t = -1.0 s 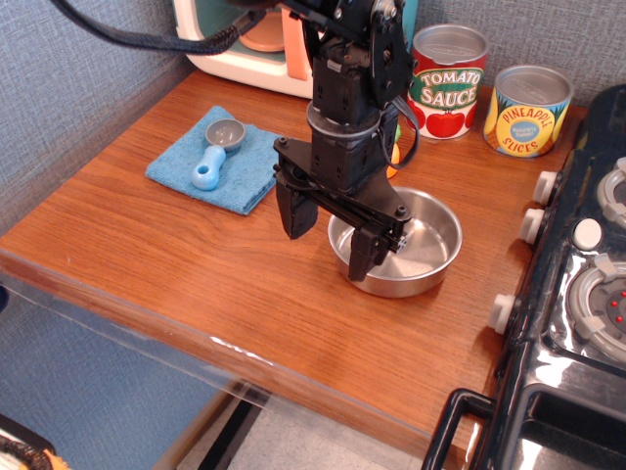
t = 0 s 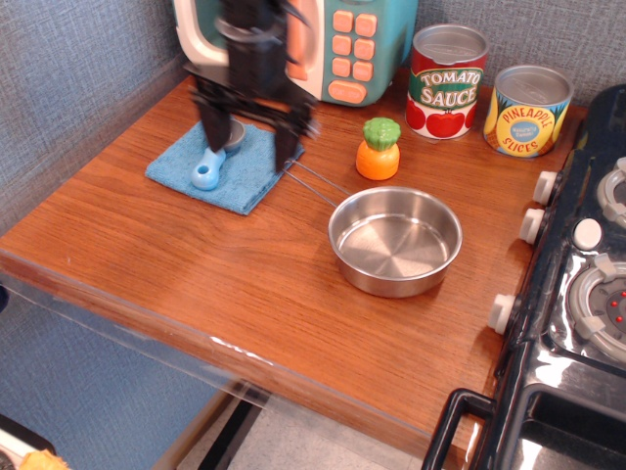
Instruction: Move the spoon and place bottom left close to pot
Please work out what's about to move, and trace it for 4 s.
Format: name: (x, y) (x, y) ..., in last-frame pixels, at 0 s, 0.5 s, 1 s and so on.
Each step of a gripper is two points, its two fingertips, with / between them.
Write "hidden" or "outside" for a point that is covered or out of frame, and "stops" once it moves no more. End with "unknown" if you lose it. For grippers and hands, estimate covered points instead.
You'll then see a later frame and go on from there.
grey spoon with blue handle: (217, 153) (217, 153) (217, 153) (217, 153) (216, 154) (232, 211) (247, 267) (255, 270) (263, 272)
black robot gripper: (216, 151)/(281, 171) (163, 148)/(227, 165) (161, 161)/(224, 174) (180, 167)/(232, 180) (195, 171)/(226, 180) (208, 228)/(239, 238) (222, 284)/(252, 297) (227, 274)/(274, 300) (233, 264)/(296, 303)

